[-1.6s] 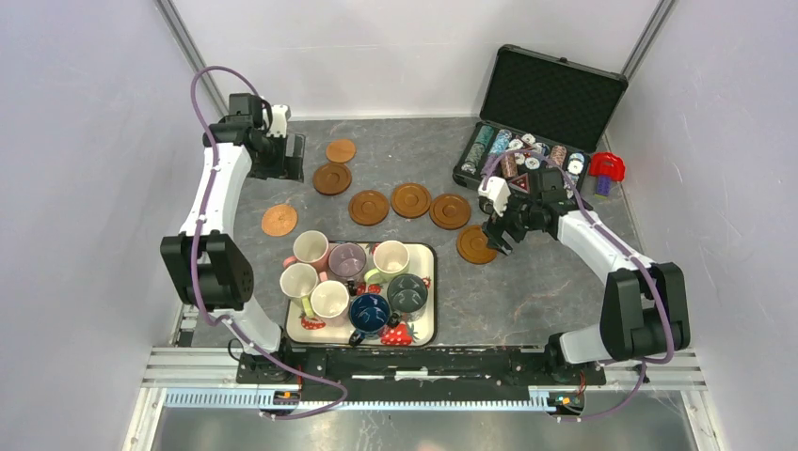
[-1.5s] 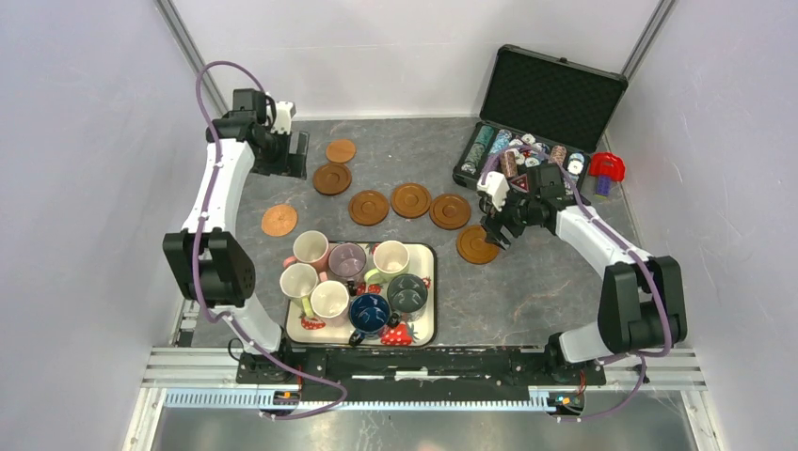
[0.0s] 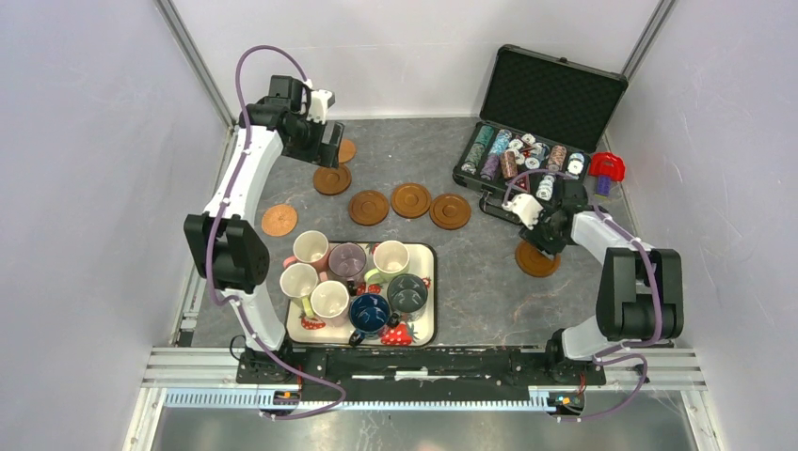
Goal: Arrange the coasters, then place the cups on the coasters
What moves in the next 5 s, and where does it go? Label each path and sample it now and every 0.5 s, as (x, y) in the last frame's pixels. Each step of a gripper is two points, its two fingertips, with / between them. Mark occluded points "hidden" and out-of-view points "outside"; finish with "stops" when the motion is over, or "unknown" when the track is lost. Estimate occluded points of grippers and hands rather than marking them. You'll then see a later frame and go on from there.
brown wooden coaster: (537, 257) (552, 258) (567, 260) stops
brown wooden coaster: (450, 211) (450, 211) (450, 211) (450, 211) (450, 211) (463, 219) (485, 231) (504, 241) stops
robot's right gripper: (542, 254)/(550, 242) (570, 257)/(578, 246) (568, 222)/(579, 207) (483, 203)/(492, 188) (455, 205)/(464, 191) (457, 210)/(464, 199) (482, 227)/(488, 219) (507, 236)/(513, 227) (513, 241)/(520, 230) (479, 211)/(490, 196) (415, 193)/(428, 175)

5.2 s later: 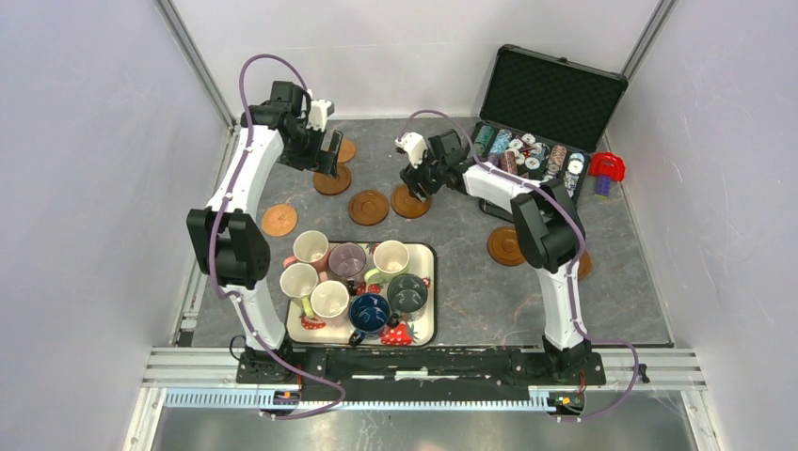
brown wooden coaster: (410, 199) (415, 206) (447, 223) (455, 229) stops
brown wooden coaster: (368, 207) (368, 207) (368, 207) (368, 207) (368, 207) (368, 207) (368, 207) (378, 210) (391, 214) (401, 214) (403, 213)
robot's left gripper: (305, 169)/(335, 176) (303, 168)/(333, 177) (305, 168)/(335, 177) (308, 167)/(337, 176) (311, 166)/(340, 175) (336, 185)/(356, 194) (351, 194)/(367, 204) (360, 200)/(369, 206) (378, 202)/(386, 208) (390, 202)/(399, 209) (364, 171)/(383, 178)
robot's right gripper: (411, 194)/(424, 177) (421, 204)/(430, 191) (454, 218)/(461, 208) (461, 224)/(468, 214) (457, 225)/(465, 213) (449, 201)/(463, 183) (468, 189)/(484, 173) (473, 189)/(490, 173) stops

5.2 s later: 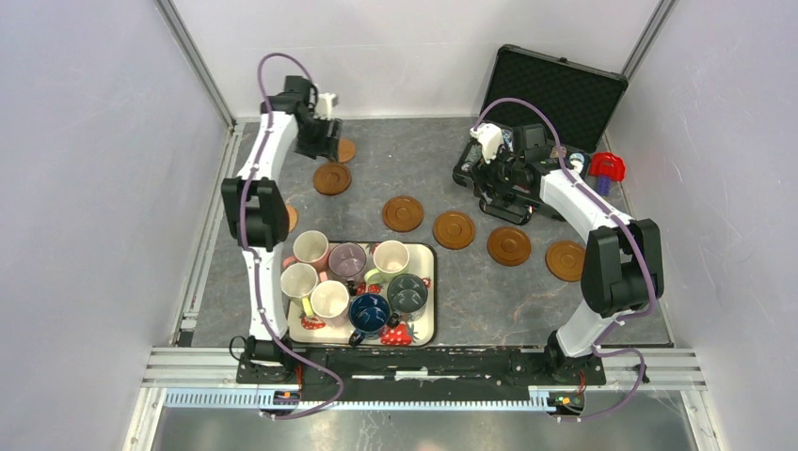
brown wooden coaster: (332, 178) (332, 178) (333, 179) (352, 192) (357, 197) stops
small tan coaster: (340, 151) (340, 151) (340, 151) hidden hidden hidden hidden (340, 151) (340, 151) (333, 159) (320, 173)
robot's left gripper: (320, 158)/(340, 162) (309, 170)/(329, 173) (317, 177)/(334, 180) (337, 187)/(350, 192) (343, 192)/(354, 197) (338, 192)/(349, 197) (332, 192)/(349, 198) (310, 127)/(334, 133) (311, 139)/(335, 145) (309, 147)/(332, 154) (294, 172)/(312, 177)

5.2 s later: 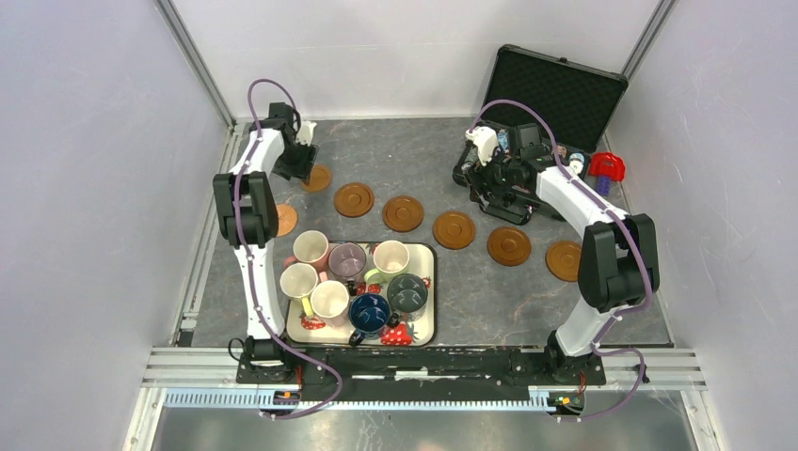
light orange coaster: (279, 221) (279, 221) (279, 221) (279, 221) (277, 216) (271, 199) (266, 178) (269, 169) stops
robot's left gripper: (290, 179)/(308, 184) (290, 188)/(306, 192) (282, 176)/(301, 180) (258, 202)/(272, 203) (267, 221)/(275, 221) (256, 197)/(264, 197) (256, 178)/(267, 179) (256, 170)/(269, 171) (242, 144)/(271, 145) (250, 189)/(280, 202) (258, 248)/(274, 264)

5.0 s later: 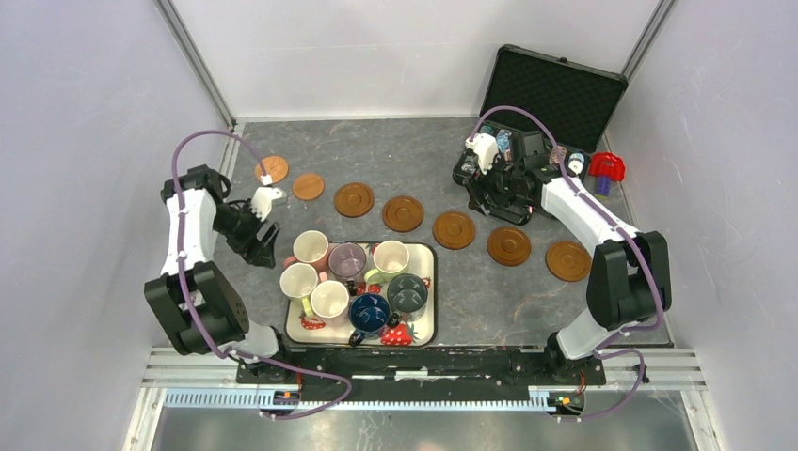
pink mug: (311, 252) (311, 251) (313, 249) (314, 248) (315, 248) (316, 247) (311, 229) (286, 178) (267, 150) stops
robot's left gripper: (259, 248)/(274, 265) (269, 250)/(282, 266) (276, 248)/(287, 263) (284, 256)/(293, 272) (292, 249)/(299, 262) (298, 262)/(301, 267) (296, 258)/(297, 261) (270, 182)/(273, 184) (248, 164)/(251, 165) (250, 170)/(253, 171) (252, 172)/(255, 173)

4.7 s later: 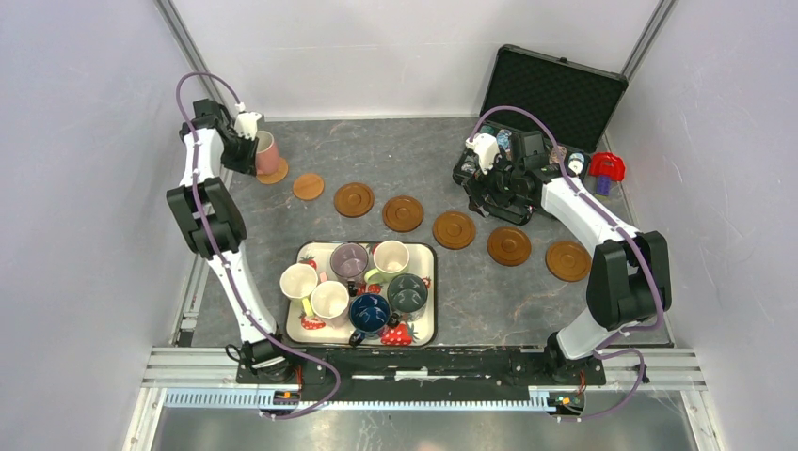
robot's left gripper: (252, 172)/(255, 173) (252, 172)/(255, 173) (250, 176)/(261, 180) (228, 165)/(255, 175) (250, 176)/(271, 190) (319, 216)/(330, 240) (300, 239)/(311, 257) (306, 242)/(312, 261) (267, 260)/(282, 281) (269, 282)/(285, 303) (273, 266)/(290, 287)

